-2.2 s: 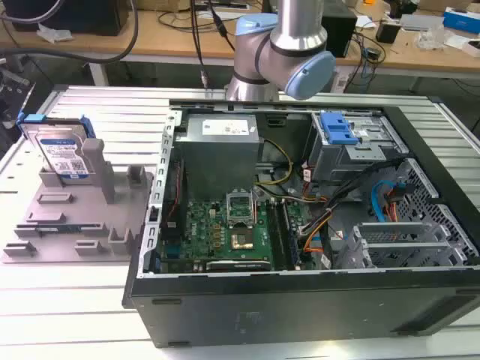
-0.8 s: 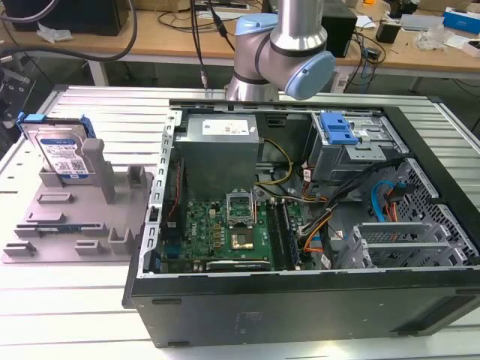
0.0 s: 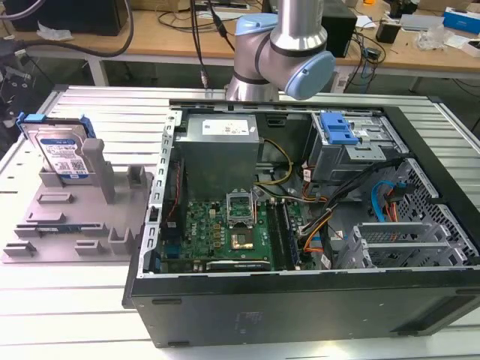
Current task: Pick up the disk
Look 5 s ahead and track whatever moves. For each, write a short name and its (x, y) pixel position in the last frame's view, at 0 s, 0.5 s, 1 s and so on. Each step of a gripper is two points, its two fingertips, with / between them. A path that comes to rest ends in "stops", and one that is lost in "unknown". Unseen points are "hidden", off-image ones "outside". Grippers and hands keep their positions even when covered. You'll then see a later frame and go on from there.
black two-finger gripper: (17, 144)/(9, 129) (23, 141)/(5, 131) (28, 138)/(1, 134) (29, 136)/(0, 138) (29, 135)/(0, 142) (28, 134)/(0, 145) (28, 133)/(0, 147) (27, 133)/(0, 150) (26, 132)/(0, 152) stops

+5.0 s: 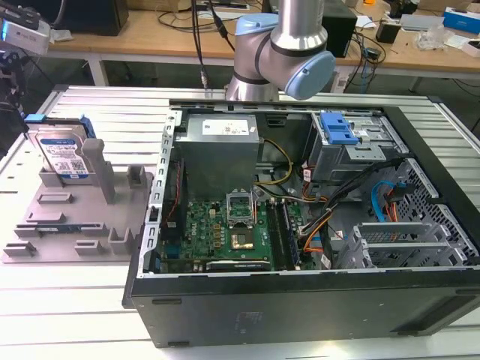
black two-finger gripper: (25, 132)/(1, 155) (26, 132)/(4, 155) (28, 130)/(7, 154) (31, 128)/(12, 151) (36, 123)/(18, 145) (42, 116)/(25, 137) (44, 111)/(28, 132) (45, 107)/(30, 126) (47, 102)/(32, 121) stops

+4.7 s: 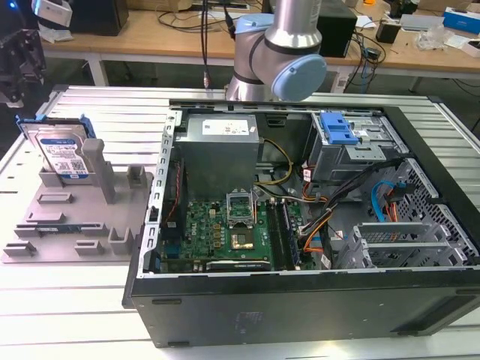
black two-finger gripper: (46, 101)/(31, 119) (44, 103)/(30, 122) (44, 106)/(30, 125) (46, 110)/(32, 128) (46, 112)/(33, 130) (46, 114)/(34, 132) (47, 116)/(35, 134) (47, 117)/(35, 135) (48, 118)/(36, 136) (48, 119)/(37, 137) (48, 121)/(38, 140)

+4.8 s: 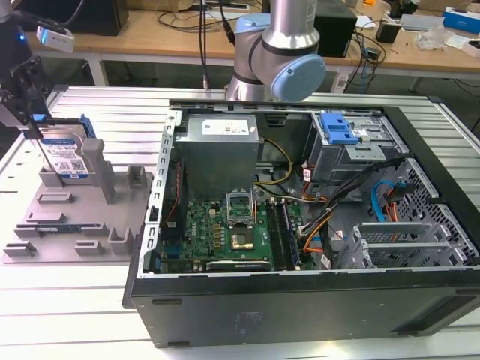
hard disk in blue caddy: (63, 151) (63, 151) (63, 151) (63, 151) (63, 151) (63, 151) (64, 151) (64, 151) (58, 138) (53, 125) (48, 112)
black two-finger gripper: (48, 120)/(37, 139) (49, 122)/(39, 141) (48, 124)/(40, 142) (48, 126)/(41, 143) (48, 128)/(42, 143) (47, 130)/(42, 142) (47, 132)/(43, 142) (47, 133)/(43, 142) (38, 119)/(35, 127) (30, 104)/(26, 112) (21, 90)/(18, 97)

